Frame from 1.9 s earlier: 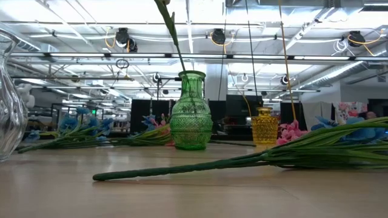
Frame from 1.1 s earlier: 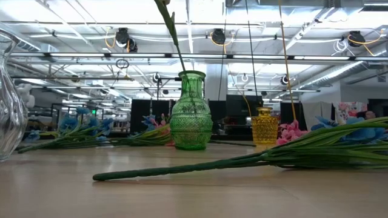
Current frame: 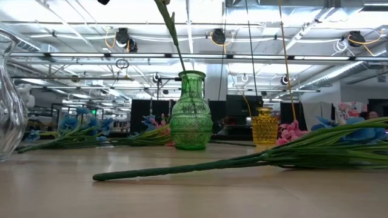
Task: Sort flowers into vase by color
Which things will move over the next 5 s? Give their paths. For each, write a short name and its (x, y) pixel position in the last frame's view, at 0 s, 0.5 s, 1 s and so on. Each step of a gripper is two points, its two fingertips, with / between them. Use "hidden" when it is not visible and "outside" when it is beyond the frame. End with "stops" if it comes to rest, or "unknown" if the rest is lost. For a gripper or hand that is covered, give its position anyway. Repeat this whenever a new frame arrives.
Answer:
white tulip with green leaves: hidden (223, 16) (217, 23) (212, 30) (211, 35) (210, 39) (213, 44) stops
robot's right gripper: outside outside outside outside (216, 11)/(216, 11) (214, 21)/(214, 21) (212, 27)/(213, 30) (213, 25)/(216, 37) (252, 6)/(250, 30) (339, 78)/(341, 94) outside

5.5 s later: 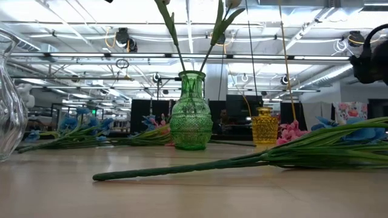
white tulip with green leaves: hidden hidden (333, 139) (331, 138) (318, 93) hidden hidden hidden hidden hidden hidden
pink flower bunch: (312, 137) (309, 137) (306, 137) (304, 136) stops
robot's right gripper: outside outside outside outside outside (350, 25)/(350, 25) outside outside outside outside outside

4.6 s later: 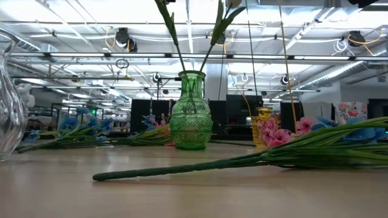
white tulip with green leaves: hidden hidden hidden hidden (213, 4) (208, 3) (208, 7) (203, 21) (201, 26) (199, 31) (195, 36)

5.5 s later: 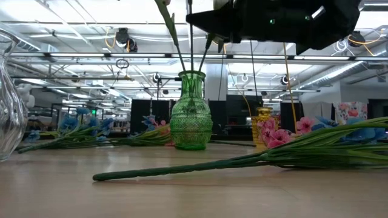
robot's left gripper: outside outside outside outside (148, 3)/outside (131, 15)/outside (127, 10)/outside (134, 32)/outside (153, 64)/(149, 36) (157, 63)/(155, 38) (166, 66)/(168, 47)
robot's right gripper: (189, 18)/(189, 18) (187, 32)/(187, 32) (194, 27)/(193, 32) outside/(227, 7) (286, 43)/(278, 53) (300, 63)/(294, 71) (301, 65)/(295, 72) (296, 55)/(291, 65) (300, 57)/(295, 66) (310, 73)/(306, 80) (349, 106)/(344, 107)

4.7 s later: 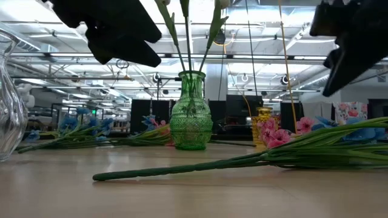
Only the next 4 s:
pink flower bunch: (303, 136) (303, 136) (303, 135) (303, 135) (299, 93) (295, 51) (302, 22) (304, 17) (293, 16)
robot's left gripper: (161, 64)/(161, 41) (167, 66)/(169, 47) (167, 66)/(170, 47) (165, 62)/(167, 43) (161, 59)/(163, 39) (161, 59)/(162, 39) (162, 57)/(164, 36) (166, 50)/(168, 27) (167, 50)/(167, 27)
robot's right gripper: (330, 92)/(325, 96) (361, 120)/(356, 119) (380, 159)/(369, 151) (376, 157)/(376, 156) (339, 120)/(339, 120) (308, 64)/(308, 64) (292, 3)/(292, 3) outside outside

